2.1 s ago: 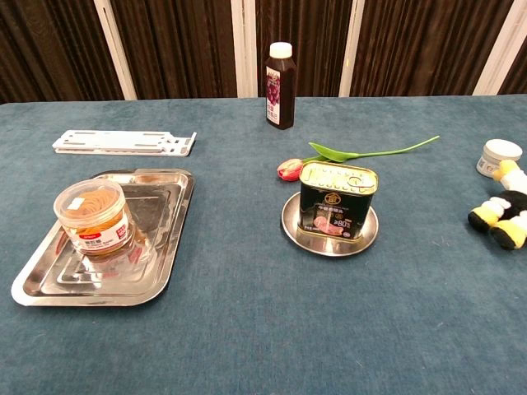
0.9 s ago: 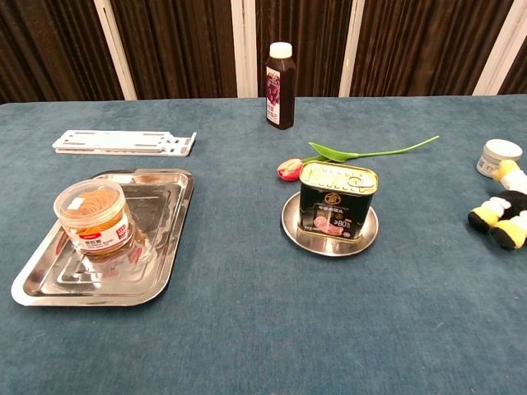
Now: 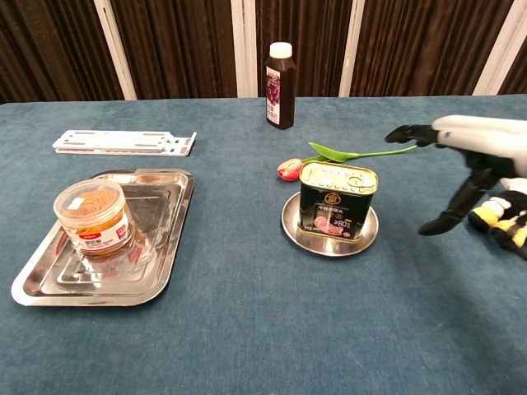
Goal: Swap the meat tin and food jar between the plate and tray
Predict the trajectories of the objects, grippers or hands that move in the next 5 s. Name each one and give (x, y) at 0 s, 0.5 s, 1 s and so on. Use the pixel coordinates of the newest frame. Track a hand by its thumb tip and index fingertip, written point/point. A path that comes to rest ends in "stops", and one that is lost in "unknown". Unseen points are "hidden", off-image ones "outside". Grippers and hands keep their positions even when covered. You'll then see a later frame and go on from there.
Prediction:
black and gold meat tin: (336, 201) (336, 201) (336, 200) (328, 200) (302, 188) (266, 164) (237, 162) (225, 165) (222, 169) stops
round steel plate: (329, 221) (329, 221) (330, 221) (327, 222) (320, 223) stops
right robot hand: (420, 232)/(386, 139) (352, 231)/(335, 155) (334, 218)/(330, 165) (324, 214)/(325, 165) (298, 201)/(301, 153) (263, 177)/(267, 127) (235, 173)/(236, 128) (233, 175)/(223, 124) (281, 170)/(261, 104) (325, 163)/(301, 85) outside

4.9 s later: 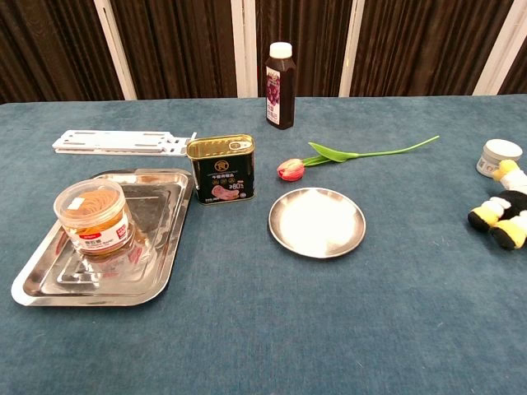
clear jar with orange contents: (95, 217) (95, 217) (95, 217) (93, 221) (110, 211) (160, 203) (211, 223) (210, 242) stops
left robot hand: outside (0, 212)/(31, 124) (73, 240)/(111, 166) (86, 247)/(121, 190) (107, 236)/(140, 182) (158, 232)/(193, 173) (206, 252)/(242, 192) (196, 268)/(235, 199) (220, 243)/(262, 165) (207, 162)/(233, 81) (188, 154)/(198, 79)

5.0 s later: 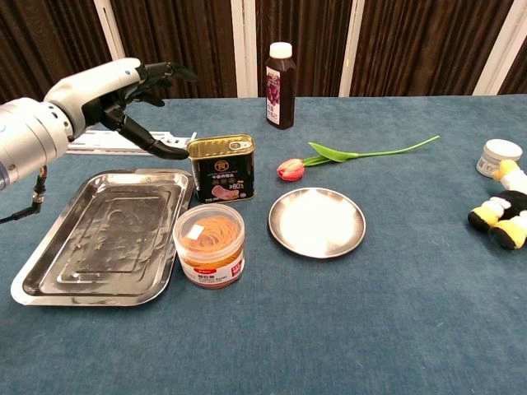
black and gold meat tin: (222, 169) (222, 169) (225, 169) (231, 155) (195, 123) (134, 129) (107, 169) (105, 193) (105, 202) stops
left robot hand: (188, 154)/(198, 79) (189, 183)/(197, 116) (212, 180)/(225, 139) (217, 159)/(233, 127) (182, 123)/(196, 91) (117, 127)/(136, 95) (87, 169)/(110, 136) (84, 202)/(106, 154) (55, 204)/(80, 129) outside outside

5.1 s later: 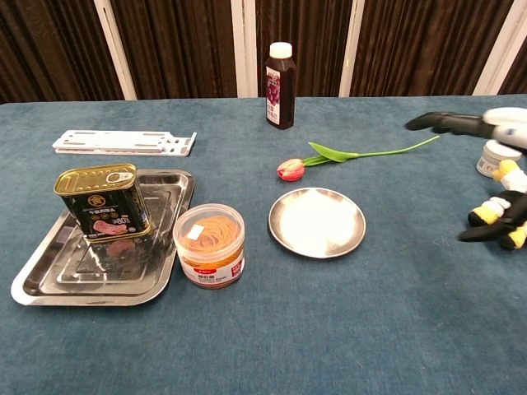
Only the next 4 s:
clear jar with orange contents: (210, 245) (210, 245) (210, 245) (209, 247) (207, 255) (247, 233) (304, 201) (332, 206) (330, 206)
right robot hand: (459, 238)/(406, 126) (315, 268)/(264, 163) (259, 279)/(217, 179) (237, 282)/(203, 200) (217, 289)/(189, 217) (253, 262)/(231, 195) (310, 227)/(287, 163) (351, 221)/(323, 152) (396, 193)/(366, 108)

